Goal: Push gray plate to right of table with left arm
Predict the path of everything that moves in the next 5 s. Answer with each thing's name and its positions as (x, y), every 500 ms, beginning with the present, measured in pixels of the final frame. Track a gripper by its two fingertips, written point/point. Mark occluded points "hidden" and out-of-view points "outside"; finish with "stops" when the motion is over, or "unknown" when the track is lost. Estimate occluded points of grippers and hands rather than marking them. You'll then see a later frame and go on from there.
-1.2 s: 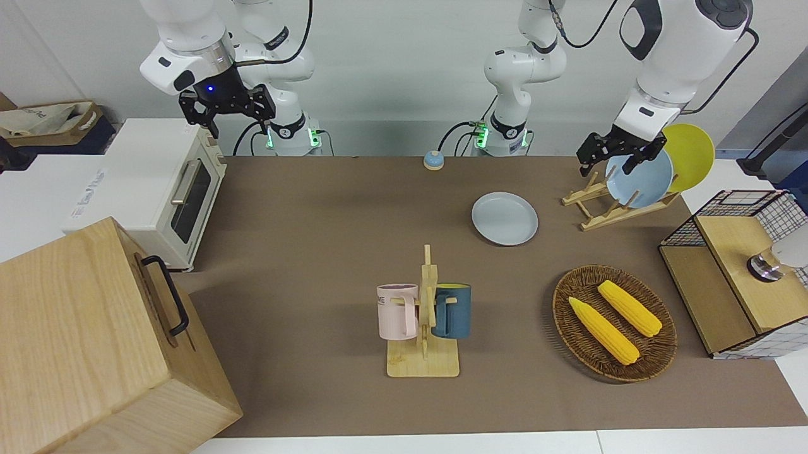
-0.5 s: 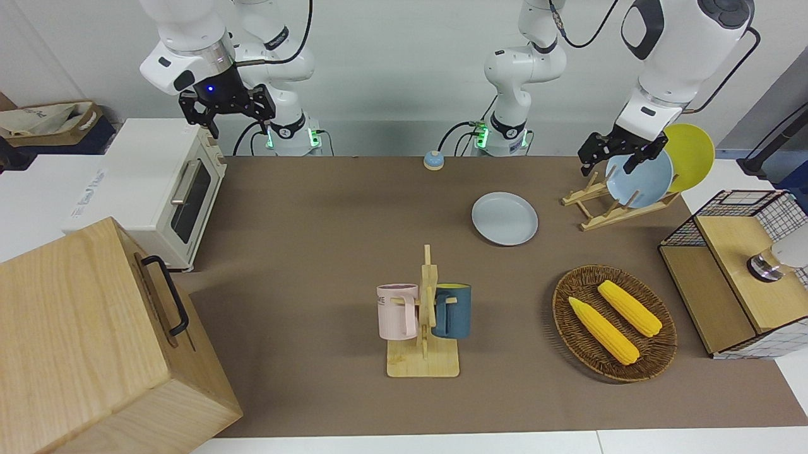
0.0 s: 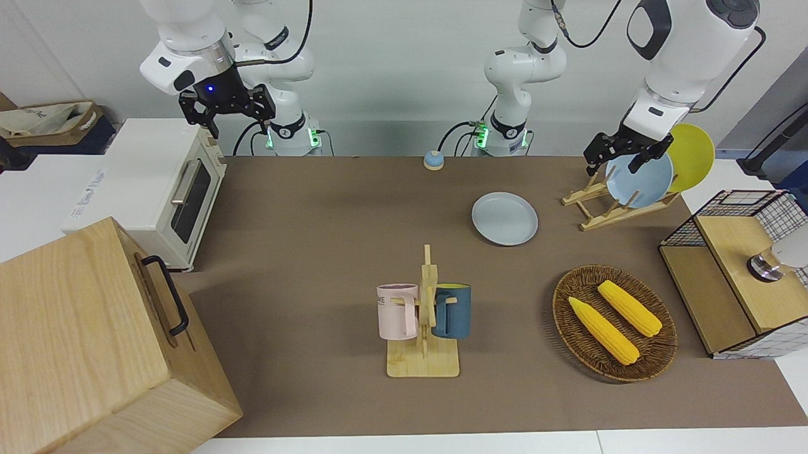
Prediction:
gray plate: (505, 218) (505, 218) (505, 218) (505, 218) (505, 218) (505, 218) (504, 219) (503, 219) (502, 220) (493, 223) (450, 232)
robot's left gripper: (591, 173)/(630, 169) (597, 174)/(634, 170) (588, 183)/(623, 178) (562, 193)/(593, 188) (539, 199)/(567, 193) (527, 207)/(553, 201) (519, 215)/(541, 208) (528, 213)/(529, 213) (528, 213)/(528, 213) (521, 214)/(521, 214) (471, 221)/(471, 221)

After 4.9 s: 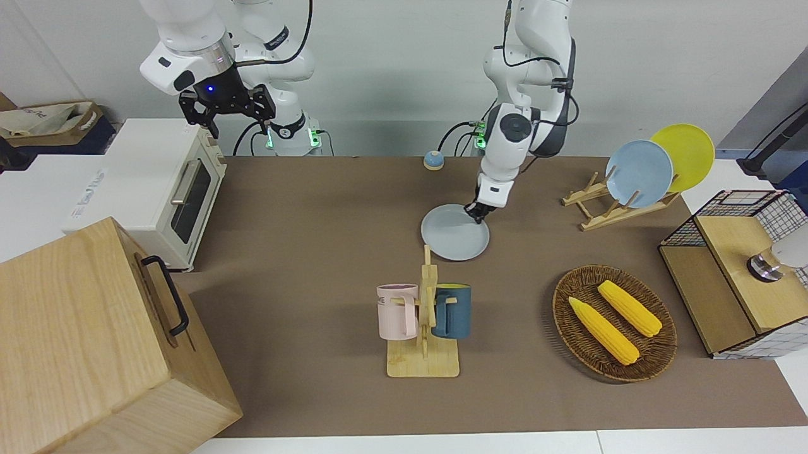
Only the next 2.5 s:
gray plate: (456, 232) (410, 232) (372, 231) (362, 230) stops
robot's left gripper: (477, 221)/(477, 221) (426, 223)/(426, 223) (394, 218)/(394, 218) (388, 217)/(401, 211) (410, 217)/(440, 204) (506, 192)/(541, 185)

